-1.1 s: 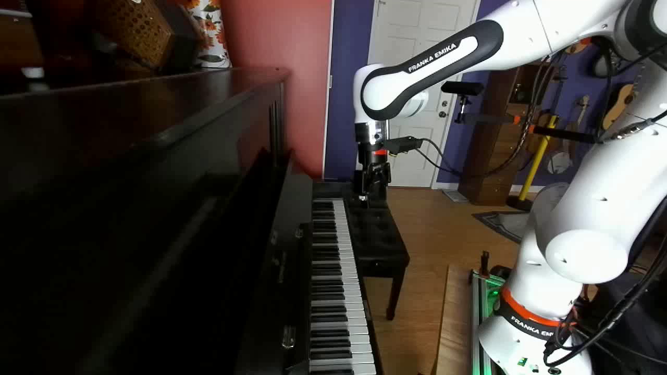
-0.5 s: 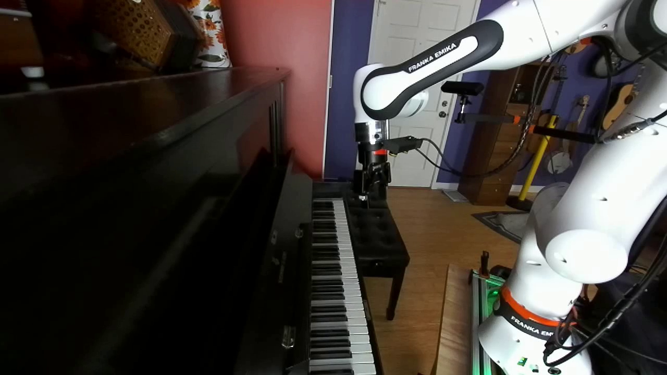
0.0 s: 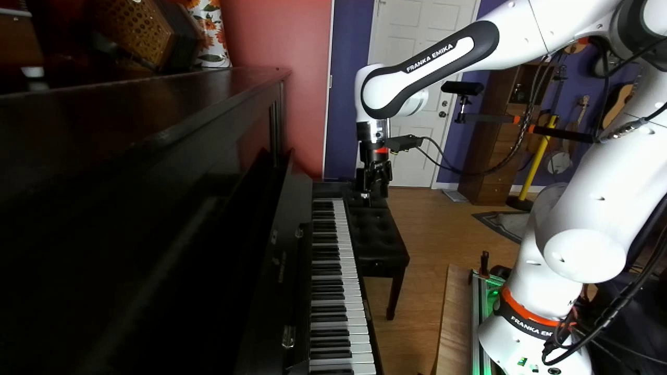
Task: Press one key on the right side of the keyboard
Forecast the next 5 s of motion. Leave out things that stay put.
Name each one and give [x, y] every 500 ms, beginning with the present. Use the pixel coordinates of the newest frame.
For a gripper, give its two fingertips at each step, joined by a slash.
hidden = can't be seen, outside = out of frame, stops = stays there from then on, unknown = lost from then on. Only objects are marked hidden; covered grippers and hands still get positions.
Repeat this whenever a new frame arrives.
gripper: [384, 199]/[369, 207] [388, 184]/[382, 195] [386, 183]/[380, 195] [388, 181]/[380, 192] [376, 185]/[368, 194] [368, 188]/[361, 197] [360, 191]/[353, 200] [353, 200]/[350, 206] [349, 206]/[349, 206] [347, 210]/[347, 211] [345, 213]/[345, 213]

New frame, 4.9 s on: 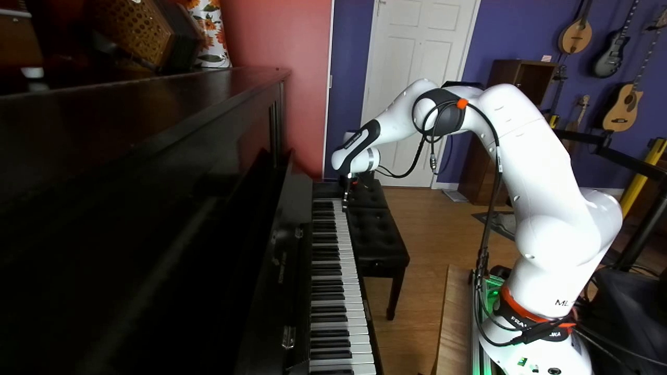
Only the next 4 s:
gripper: [345, 213]/[345, 213] [344, 215]/[344, 215] [343, 216]/[343, 216] [342, 217]/[342, 217] [342, 216]/[342, 216] [341, 208]/[341, 208] [341, 201]/[341, 201] [344, 190]/[343, 194] [349, 181]/[346, 191]

